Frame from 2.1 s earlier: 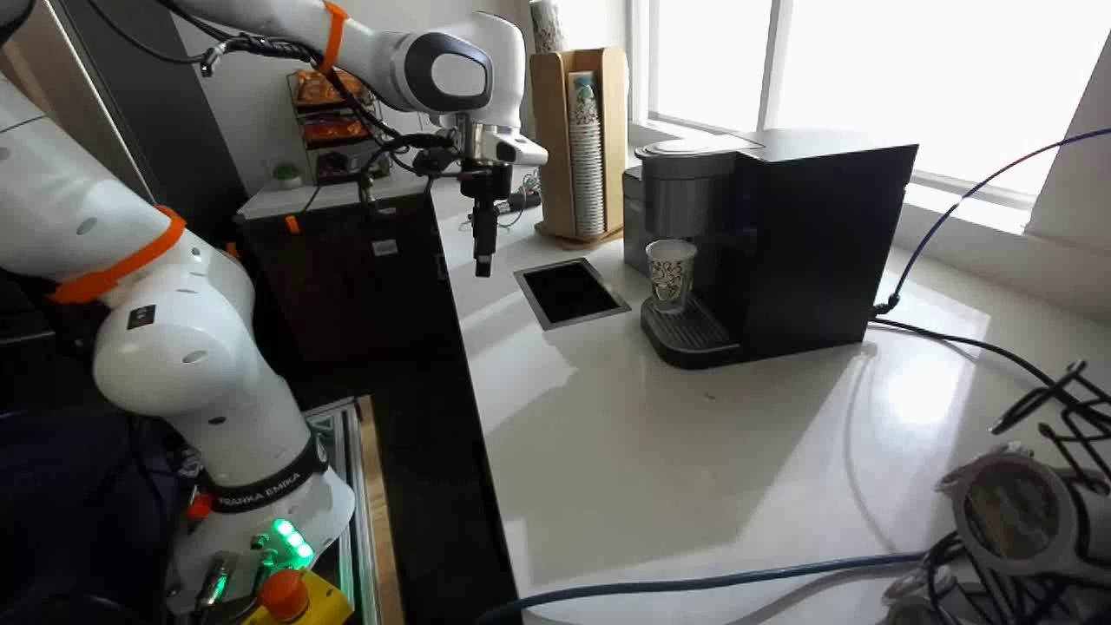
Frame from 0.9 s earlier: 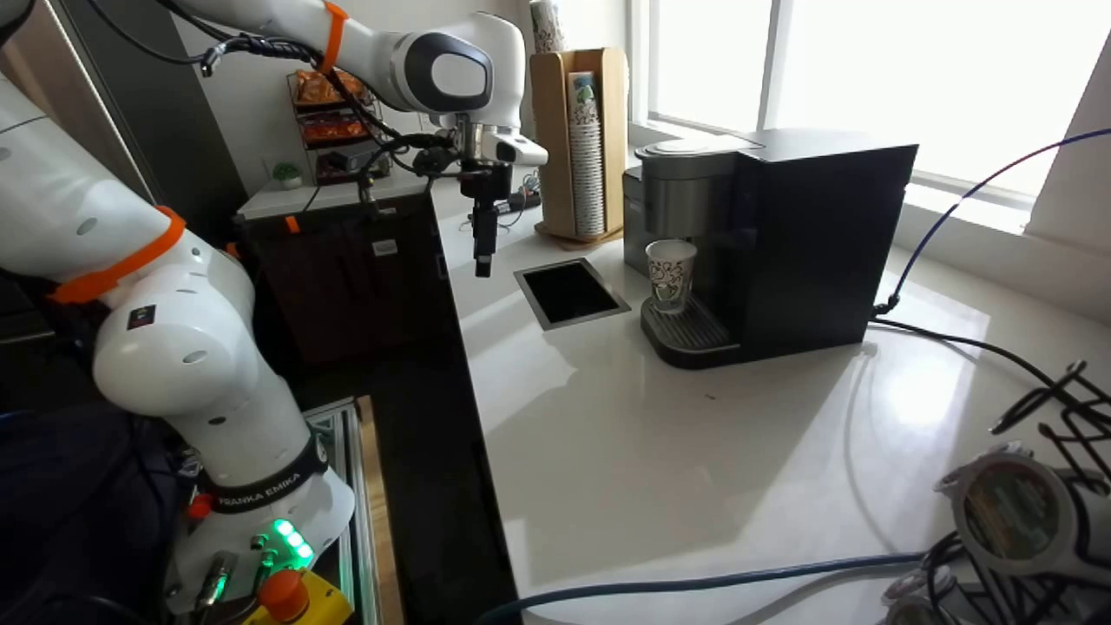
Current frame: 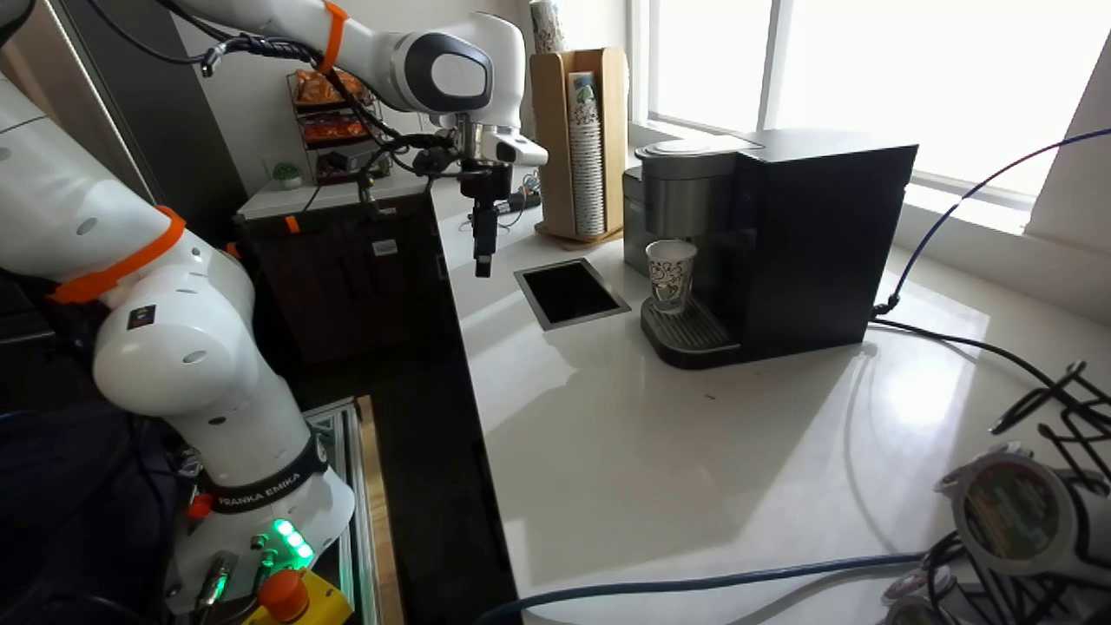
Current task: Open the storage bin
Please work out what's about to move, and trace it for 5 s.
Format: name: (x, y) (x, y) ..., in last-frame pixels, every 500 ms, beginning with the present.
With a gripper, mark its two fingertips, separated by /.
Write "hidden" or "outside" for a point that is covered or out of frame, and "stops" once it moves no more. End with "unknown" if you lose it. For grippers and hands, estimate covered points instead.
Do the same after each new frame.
gripper: (484, 277)/(481, 262) (492, 260)/(500, 245) (519, 197)/(536, 183) (523, 189)/(543, 175) (554, 192)/(581, 177) (563, 191)/(590, 177) (561, 187)/(593, 168) (584, 192)/(610, 162) (591, 197)/(613, 164) (630, 167)/(646, 126) (633, 172)/(647, 132)

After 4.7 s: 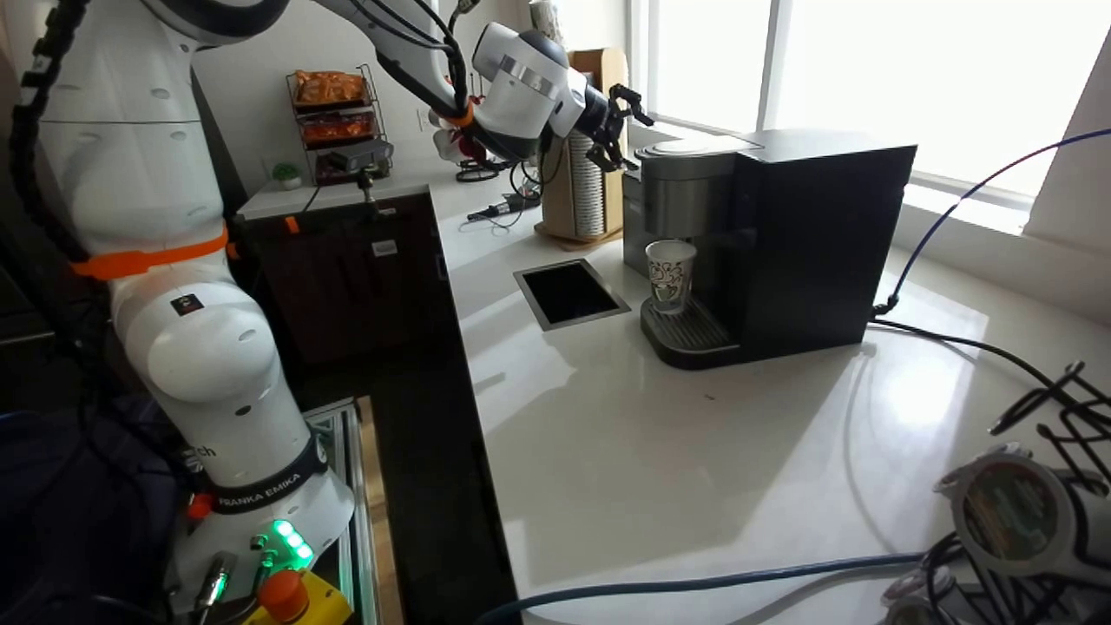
gripper: (637, 167)/(651, 126) (636, 173)/(651, 133) (640, 174)/(659, 136) (636, 184)/(657, 148) (633, 192)/(657, 157) (632, 207)/(656, 173) (648, 200)/(670, 165) (655, 188)/(676, 151) (656, 174)/(674, 136) (677, 162)/(695, 121) (706, 148)/(724, 104)

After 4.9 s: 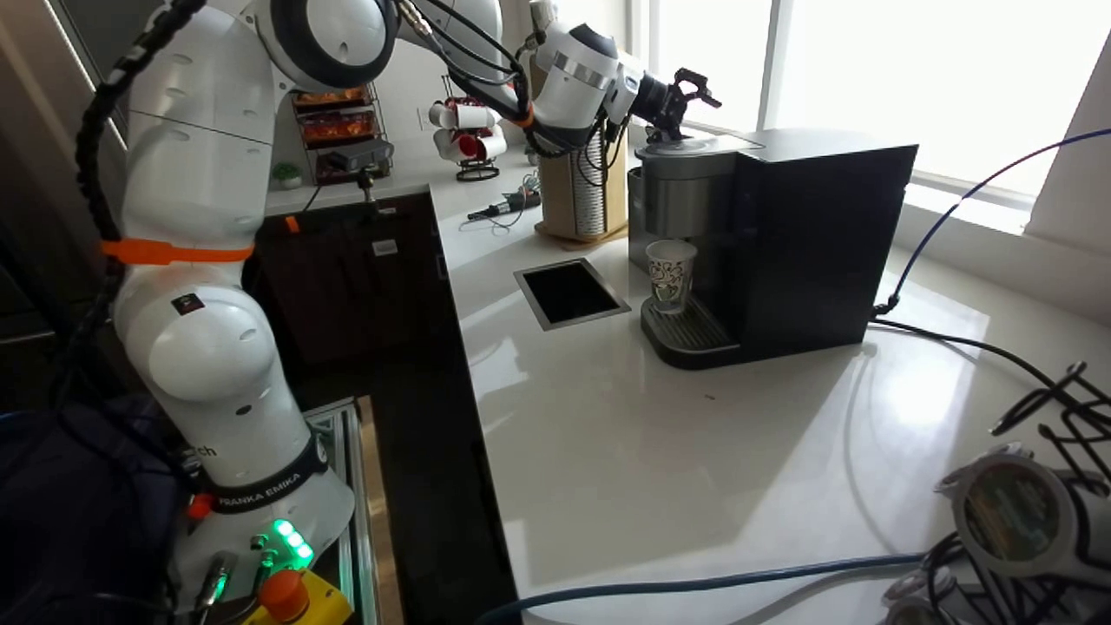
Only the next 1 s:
gripper: (702, 150)/(720, 107) (729, 135)/(745, 91) (735, 130)/(749, 86)

